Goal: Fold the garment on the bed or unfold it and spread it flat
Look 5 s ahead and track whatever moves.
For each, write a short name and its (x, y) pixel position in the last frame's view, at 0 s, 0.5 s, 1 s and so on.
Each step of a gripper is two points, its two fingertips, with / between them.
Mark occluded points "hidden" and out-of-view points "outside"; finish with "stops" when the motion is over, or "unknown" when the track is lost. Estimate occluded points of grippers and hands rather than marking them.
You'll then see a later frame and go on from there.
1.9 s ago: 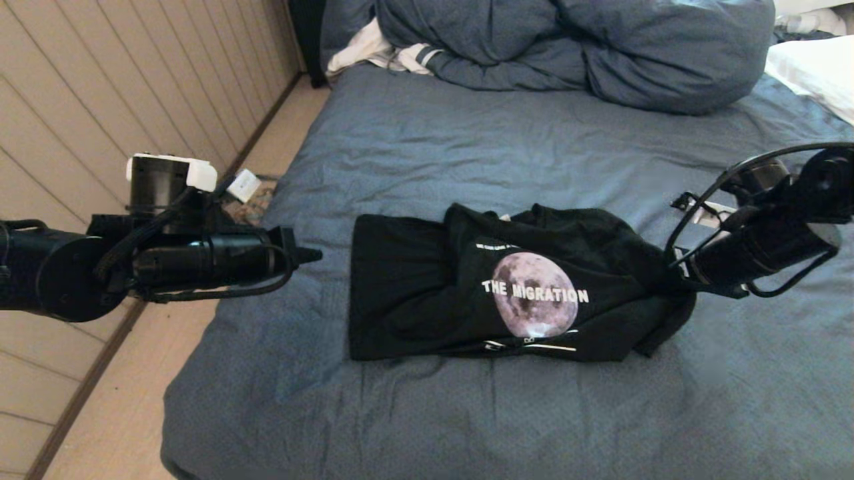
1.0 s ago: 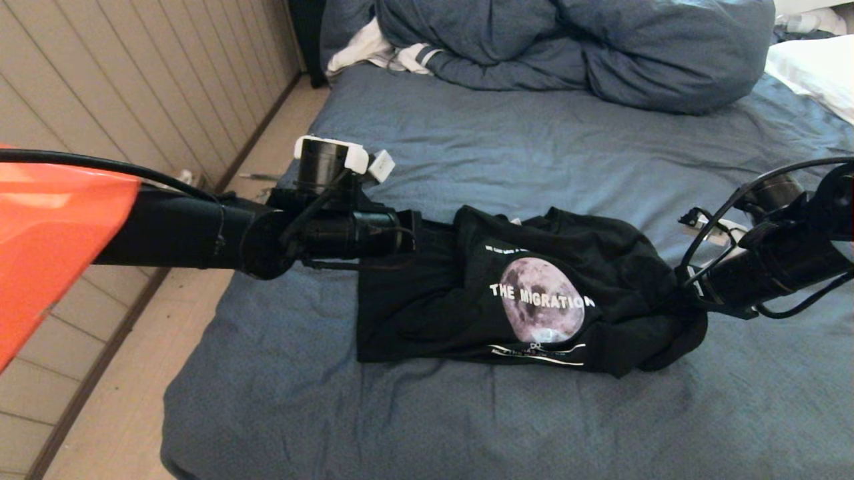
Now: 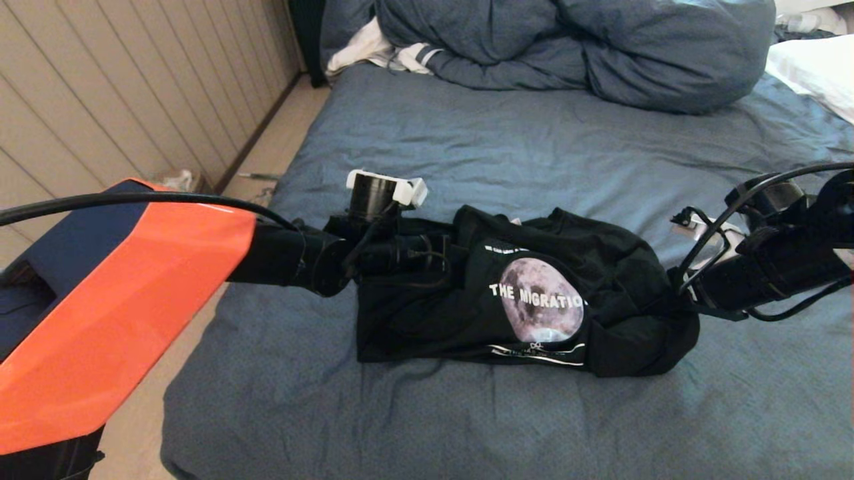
robot's left gripper: (436, 251)/(469, 252) (469, 291)/(520, 302) (471, 287)/(530, 306) (453, 285)/(495, 296) (471, 276)/(471, 276) (415, 220)/(416, 220) (392, 208)/(393, 208) (395, 221)/(396, 221) (396, 223)/(397, 223) (396, 225)/(396, 225) (385, 202)/(385, 202)
robot's right gripper: (641, 314)/(644, 315) (639, 317)/(642, 317) (637, 320)/(640, 320) (636, 319)/(638, 320) (634, 321)/(637, 321) (632, 323)/(634, 323) (627, 316)/(630, 316) (640, 296)/(643, 296) (656, 291)/(659, 292) stops

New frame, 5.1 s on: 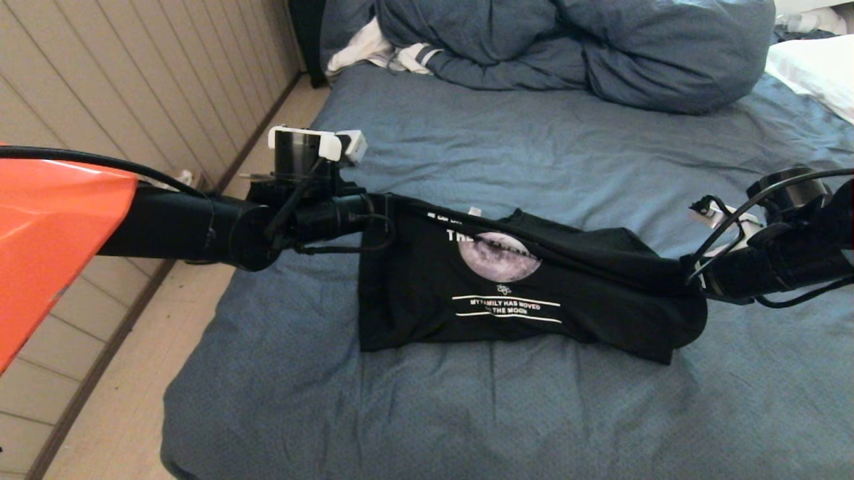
robot's left gripper: (385, 203)/(386, 203) (385, 213)/(386, 213) (369, 211)/(399, 215) (347, 206)/(389, 210) (356, 224)/(402, 226) (354, 256)/(401, 260) (380, 229)/(428, 228) (399, 208)/(445, 206) (404, 219)/(448, 218) (421, 223)/(452, 223) (434, 220)/(436, 220)
robot's right gripper: (655, 295)/(658, 296) (654, 294)/(657, 294) (655, 294)/(657, 295) (655, 295)/(658, 296) (653, 296)/(656, 297) (652, 299)/(655, 300) (651, 298)/(654, 298) (643, 303)/(646, 304) (636, 306)/(639, 306) stops

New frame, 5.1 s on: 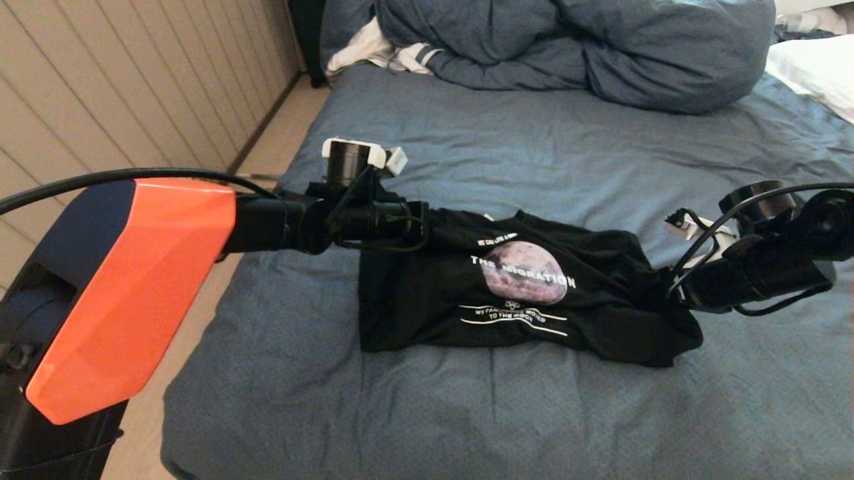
robot's left gripper: (434, 220)/(435, 220) (415, 194)/(416, 194) (410, 193)/(411, 193) (399, 200)/(410, 201) (372, 178)/(405, 182) (328, 193)/(370, 187) (292, 246)/(338, 237) (324, 232)/(368, 227) (390, 237)/(396, 237) (433, 266)/(434, 267) (430, 277)/(431, 278)
robot's right gripper: (633, 305)/(636, 306) (629, 300)/(631, 300) (624, 293)/(626, 293) (621, 286)/(624, 286) (622, 288)/(624, 288) (624, 283)/(626, 283) (632, 278)/(646, 279) (626, 278)/(659, 279) (616, 278)/(656, 280) (611, 279)/(654, 280) (615, 286)/(652, 287)

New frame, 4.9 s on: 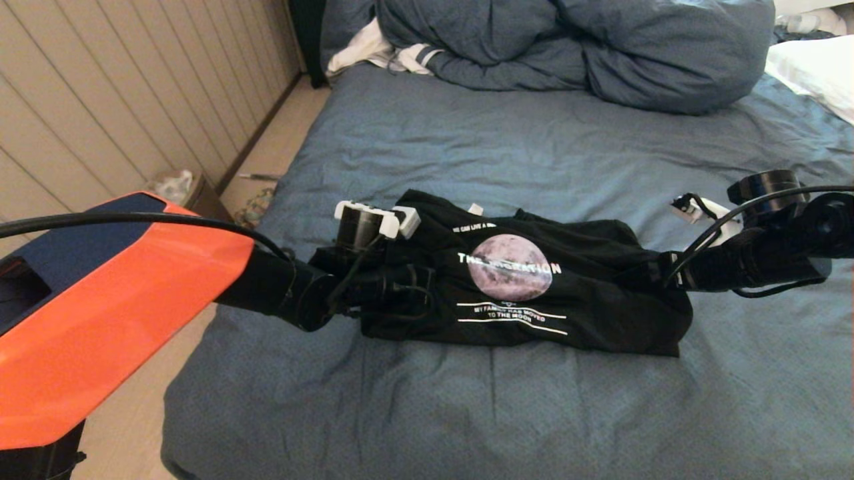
robot's left gripper: (431, 275)/(431, 275) (428, 277)/(429, 277) (421, 269)/(421, 269) (414, 265)/(415, 265) (391, 249)/(392, 249) (383, 232)/(384, 232) (418, 198)/(418, 198) (468, 219)/(468, 219) (435, 229)/(436, 230) (415, 226)/(416, 226) (392, 216)/(392, 216)
robot's right gripper: (612, 281)/(656, 283) (625, 289)/(643, 290) (649, 284)/(652, 285) (661, 285)/(664, 285) (659, 285)/(662, 285) (656, 287)/(659, 288) (640, 289)/(643, 289) (635, 290)/(638, 290) (636, 289)/(639, 289) (652, 289)/(655, 289) (655, 289)/(658, 290)

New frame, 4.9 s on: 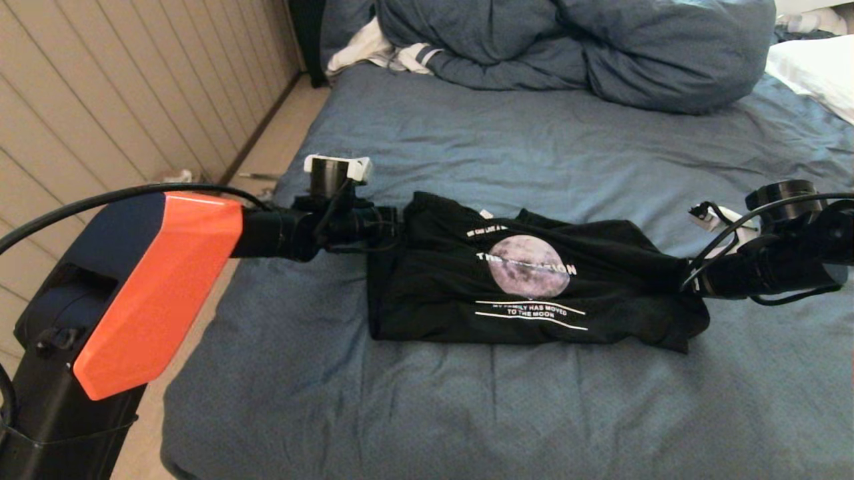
black T-shirt with moon print: (528, 277) (528, 277) (525, 275) (507, 271) (479, 271) (453, 272) stops
robot's left gripper: (394, 218)/(395, 218) (387, 207)/(388, 207) (329, 237)/(330, 236) (277, 266)/(278, 265) (277, 277)/(277, 277) (278, 285)/(278, 285) (280, 288)/(280, 288) (280, 289)/(280, 289) (280, 289)/(281, 289) (284, 293)/(284, 293) (285, 296)/(286, 296)
robot's right gripper: (656, 289)/(659, 289) (654, 289)/(657, 289) (635, 269)/(638, 269) (587, 229)/(589, 230) (515, 220)/(518, 220) (449, 245)/(452, 244) (416, 252)/(429, 250) (404, 242)/(444, 237) (449, 219)/(473, 217) (474, 240)/(476, 240) (443, 278)/(445, 277)

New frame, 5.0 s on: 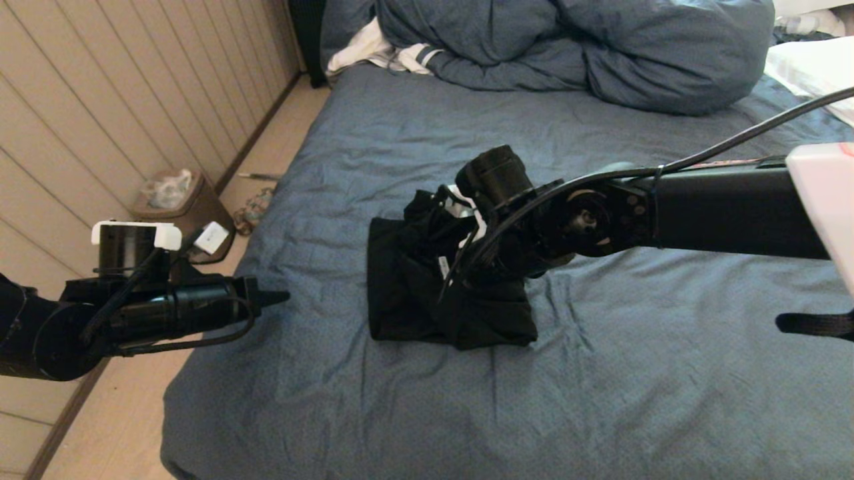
robot's left gripper: (285, 296)/(286, 296) (288, 298)/(288, 298) (291, 299)/(291, 299) (291, 300)/(292, 300) (291, 300)/(292, 300) (292, 300)/(293, 300) (295, 302)/(295, 302) (291, 296)/(292, 295) (212, 236)/(213, 235) (7, 384)/(8, 384) outside
robot's right gripper: (443, 278)/(445, 277) (394, 297)/(396, 296) (444, 249)/(446, 249) (454, 239)/(455, 239) (459, 242)/(461, 241) (442, 227)/(443, 227) (418, 190)/(420, 190) (447, 117)/(450, 117) (575, 99)/(578, 98) outside outside

